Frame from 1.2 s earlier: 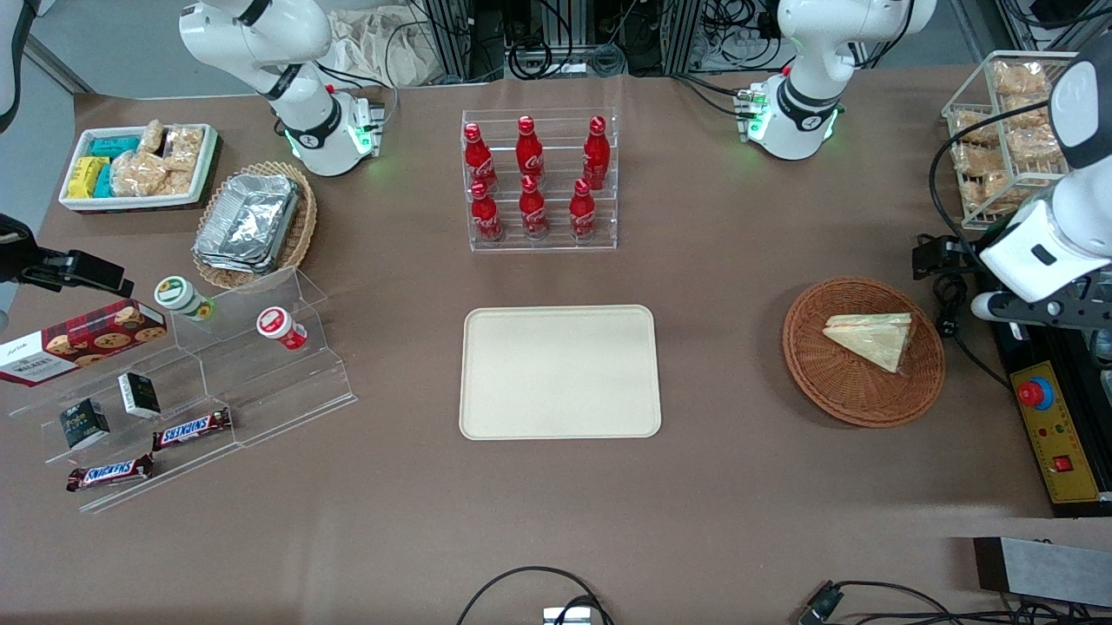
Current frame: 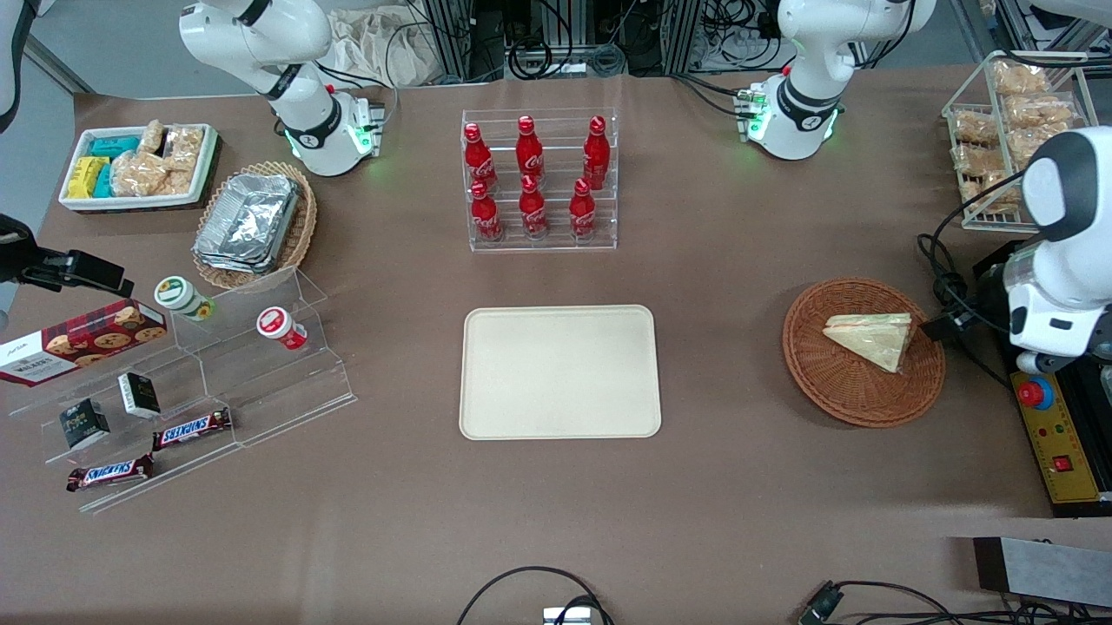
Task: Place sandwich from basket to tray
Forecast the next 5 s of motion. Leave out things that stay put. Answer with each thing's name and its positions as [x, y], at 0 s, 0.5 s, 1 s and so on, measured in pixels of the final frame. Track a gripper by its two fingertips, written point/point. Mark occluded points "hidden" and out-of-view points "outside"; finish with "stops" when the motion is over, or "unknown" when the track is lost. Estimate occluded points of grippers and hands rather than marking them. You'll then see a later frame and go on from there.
triangular sandwich: [874, 339] [874, 339] [874, 339] [873, 338] [871, 337] [819, 341] [751, 347] [692, 352] hidden hidden hidden
right gripper: [923, 325]/[930, 340] [898, 336]/[909, 352] [891, 333]/[902, 351] [885, 334]/[897, 351] [879, 335]/[891, 351] [820, 336]/[832, 357] [744, 337]/[756, 366] [673, 340]/[685, 374] [632, 352]/[644, 382] [605, 361]/[617, 388] [627, 366]/[639, 393]

